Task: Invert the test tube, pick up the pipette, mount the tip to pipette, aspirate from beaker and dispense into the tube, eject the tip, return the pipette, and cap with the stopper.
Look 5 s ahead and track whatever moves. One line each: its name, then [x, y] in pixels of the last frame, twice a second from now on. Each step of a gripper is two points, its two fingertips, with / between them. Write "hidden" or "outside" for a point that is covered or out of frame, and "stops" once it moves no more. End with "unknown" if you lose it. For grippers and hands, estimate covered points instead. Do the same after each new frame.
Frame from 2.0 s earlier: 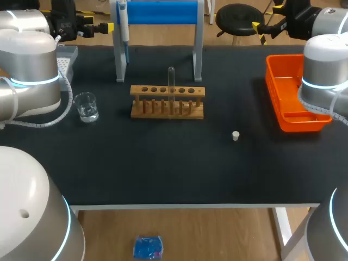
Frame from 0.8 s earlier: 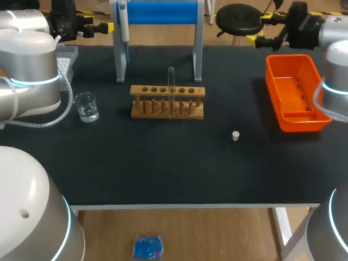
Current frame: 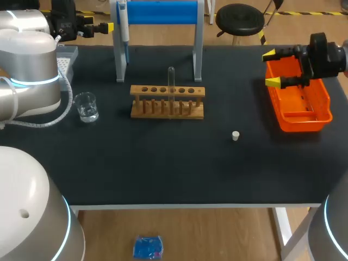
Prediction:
robot's left gripper: [94, 19]/[112, 25] [97, 18]/[114, 25] [117, 41]/[131, 57] [126, 57]/[139, 73] [126, 61]/[140, 77] stops
robot's right gripper: [263, 81]/[260, 60] [264, 82]/[260, 60] [264, 82]/[261, 60] [264, 82]/[260, 60] [264, 82]/[260, 60] [238, 86]/[234, 65] [200, 88]/[196, 67] [181, 92]/[178, 72] [172, 88]/[169, 70] [169, 88]/[166, 70] [166, 85]/[164, 76]

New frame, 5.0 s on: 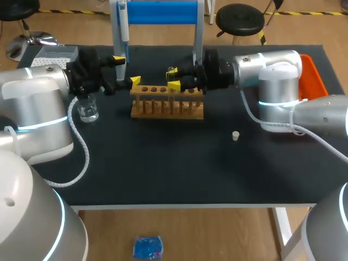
clear glass test tube: [171, 89] [172, 88] [173, 86] [173, 82] [173, 79] [175, 74] [183, 68] [190, 62] [190, 64] [186, 57] [184, 52]
robot's right gripper: [166, 85]/[164, 76] [166, 81]/[165, 77] [167, 78]/[166, 74] [168, 73]/[167, 69] [166, 70]/[165, 66] [168, 64]/[167, 59] [175, 52]/[175, 48] [181, 49]/[181, 45] [181, 49]/[181, 45] [176, 37]/[176, 36] [173, 29]/[174, 32]

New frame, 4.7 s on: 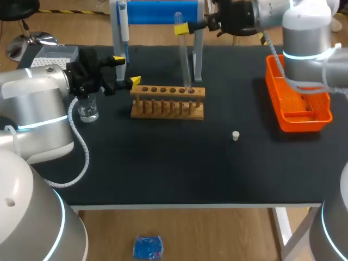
clear glass test tube: [183, 52] [184, 52] [186, 53] [189, 57] [191, 61] stops
robot's left gripper: [126, 61]/[139, 77] [126, 61]/[139, 77] [126, 61]/[139, 77] [126, 61]/[139, 77] [126, 61]/[139, 77] [126, 61]/[139, 77] [133, 41]/[145, 64] [130, 32]/[137, 64] [132, 33]/[135, 65] [161, 37]/[154, 64] [179, 50]/[173, 73]
robot's right gripper: [173, 31]/[173, 31] [174, 30]/[175, 34] [177, 34]/[177, 39] [180, 38]/[179, 43] [183, 40]/[182, 45] stops

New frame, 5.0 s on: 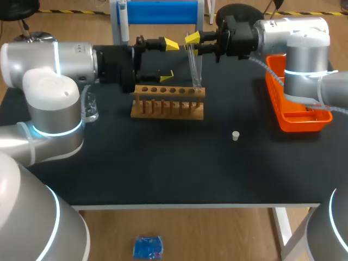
robot's left gripper: [179, 50]/[173, 73] [186, 50]/[182, 74] [198, 55]/[193, 79] [203, 59]/[199, 80] [204, 68]/[202, 76] stops
robot's right gripper: [183, 41]/[183, 47] [183, 41]/[183, 47] [183, 41]/[183, 47] [183, 41]/[183, 47] [183, 41]/[183, 46] [183, 40]/[183, 46] [184, 32]/[182, 55] [194, 31]/[190, 50] [222, 49]/[214, 54] [223, 56]/[217, 47] [226, 73]/[220, 57]

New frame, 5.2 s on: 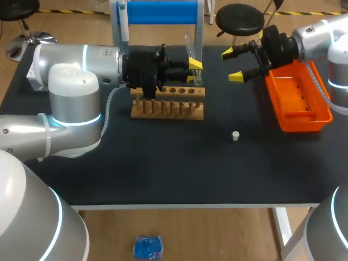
clear glass test tube: [194, 60] [194, 60] [194, 60] [192, 59] [193, 57] [191, 57] [189, 56] [184, 55] [181, 56] stops
robot's left gripper: [202, 69]/[201, 74] [202, 69]/[201, 74] [202, 69]/[201, 74] [202, 68]/[201, 73] [198, 56]/[198, 63] [196, 54]/[196, 61] [196, 53]/[195, 60] [193, 44]/[193, 51] [190, 37]/[191, 42] stops
robot's right gripper: [227, 77]/[220, 59] [225, 88]/[218, 68] stops

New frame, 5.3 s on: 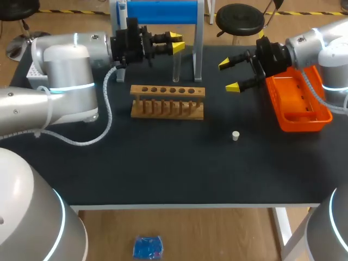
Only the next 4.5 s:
clear glass test tube: [177, 56] [176, 60] [177, 64] [175, 69] [174, 69] [173, 70] [173, 72] [173, 74] [172, 76] [171, 78]
robot's left gripper: [184, 38]/[185, 43] [181, 42]/[182, 47] [182, 46]/[183, 50] [181, 50]/[182, 54] [179, 53]/[180, 58] [178, 57]/[178, 61] [178, 58]/[178, 61] [178, 61]/[179, 64] [177, 62]/[177, 66] [175, 66]/[176, 69]

